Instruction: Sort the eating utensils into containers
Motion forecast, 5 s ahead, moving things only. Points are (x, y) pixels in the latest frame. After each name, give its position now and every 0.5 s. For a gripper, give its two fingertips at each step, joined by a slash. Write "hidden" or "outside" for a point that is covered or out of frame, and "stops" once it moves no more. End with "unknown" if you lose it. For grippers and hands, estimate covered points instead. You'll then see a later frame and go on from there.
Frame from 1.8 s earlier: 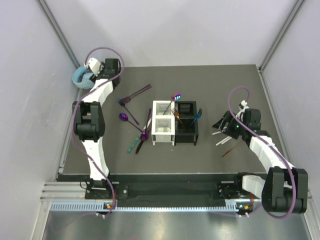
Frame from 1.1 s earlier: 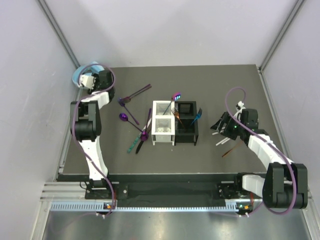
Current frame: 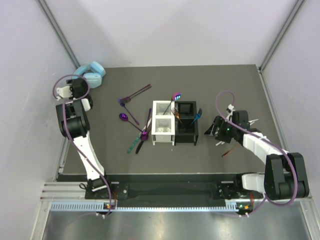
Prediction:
left gripper: (73, 84)/(83, 89) (68, 78)/(80, 81) (67, 77)/(81, 79) (71, 77)/(84, 78) (80, 68)/(85, 75) (85, 62)/(87, 73) (87, 68)/(89, 78) (89, 70)/(89, 85) (91, 75)/(90, 91) (92, 75)/(92, 91) (91, 73)/(91, 88)
right gripper: (205, 134)/(214, 139) (203, 134)/(213, 140) (200, 133)/(211, 139) (199, 131)/(209, 137) (198, 131)/(208, 136) (198, 130)/(208, 136) (198, 130)/(207, 136) (198, 130)/(207, 136) (198, 133)/(208, 139) (199, 135)/(209, 140) (199, 136)/(209, 140)

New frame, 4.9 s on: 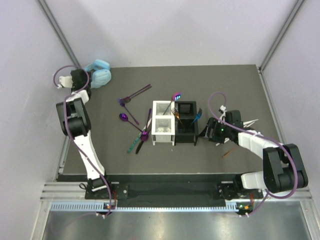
light blue headphones: (95, 74) (95, 74) (95, 74) (95, 72) (98, 71) (119, 73) (133, 72) (157, 71) (175, 68) (193, 65) (203, 77)
left gripper: (90, 73)/(91, 88) (93, 75)/(93, 88) (90, 72)/(93, 85) (90, 74)/(93, 83) (93, 77)/(96, 83) (112, 83)/(114, 86) (127, 81)/(128, 85) (147, 76)/(149, 80) (164, 69)/(164, 73) (181, 63)/(180, 67) (191, 72)/(189, 76)
right gripper: (199, 136)/(209, 140) (199, 136)/(209, 140) (199, 136)/(210, 141) (200, 136)/(210, 141) (200, 136)/(210, 141) (200, 134)/(210, 139) (201, 134)/(211, 139) (201, 134)/(211, 139) (204, 130)/(213, 136) (207, 127)/(215, 134) (211, 123)/(218, 131)

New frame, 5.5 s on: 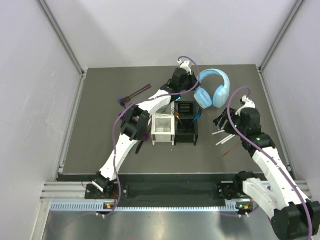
light blue headphones: (213, 89) (214, 92) (216, 94) (217, 94) (217, 94) stops
left gripper: (200, 82)/(198, 86) (202, 83)/(200, 88) (202, 79)/(199, 87) (190, 75)/(186, 81) (176, 75)/(173, 81) (163, 75)/(159, 82) (155, 79)/(151, 87) (151, 84)/(148, 93) (147, 90)/(144, 98) (145, 93)/(142, 102) (144, 95)/(141, 104)
right gripper: (214, 121)/(219, 130) (213, 121)/(219, 130) (212, 124)/(219, 131) (210, 118)/(218, 125) (208, 111)/(216, 117) (205, 105)/(213, 110) (205, 100)/(213, 105) (209, 98)/(216, 104) (213, 96)/(218, 103) (214, 97)/(219, 104) (214, 99)/(219, 106)

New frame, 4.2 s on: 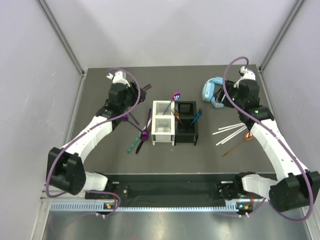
left gripper: (146, 91)/(143, 100) (145, 94)/(142, 102) (144, 96)/(140, 105) (143, 99)/(139, 107) (142, 101)/(137, 109) (141, 103)/(136, 111) (140, 106)/(134, 114) (139, 108)/(133, 116) (138, 111)/(131, 118) (137, 113)/(130, 121) (136, 115)/(128, 123)
right gripper: (214, 95)/(219, 103) (214, 98)/(219, 105) (214, 100)/(219, 107) (214, 102)/(220, 109) (215, 104)/(220, 111) (215, 106)/(220, 113) (215, 108)/(220, 115) (215, 110)/(221, 117) (215, 112)/(221, 119) (215, 114)/(221, 121) (215, 116)/(221, 123)

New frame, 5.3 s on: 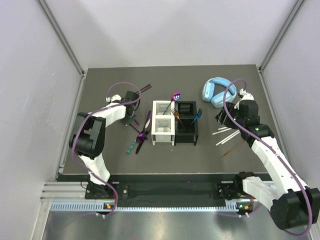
dark purple spoon: (134, 128) (132, 128) (129, 128) (125, 127) (124, 128) stops
left gripper: (135, 117)/(127, 125) (132, 118)/(125, 125) (129, 118)/(121, 124) (124, 116)/(117, 122) (123, 116)/(115, 121) (123, 116)/(114, 121) (126, 114)/(117, 120) (130, 113)/(119, 120) (132, 113)/(120, 120) stops

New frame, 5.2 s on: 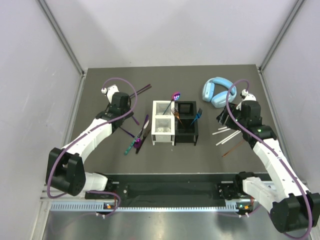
dark purple spoon: (123, 129) (123, 129) (123, 129) (123, 129) (123, 129) (122, 129) (120, 129) (126, 117) (140, 99) (159, 89) (166, 90)
left gripper: (134, 113)/(120, 121) (133, 114)/(119, 124) (130, 118)/(115, 129) (127, 121)/(111, 133) (125, 121)/(111, 133) (124, 119)/(111, 131) (121, 118)/(112, 127) (127, 109)/(120, 115) (140, 94)/(137, 96) (161, 87)/(157, 88) (168, 89)/(165, 89)

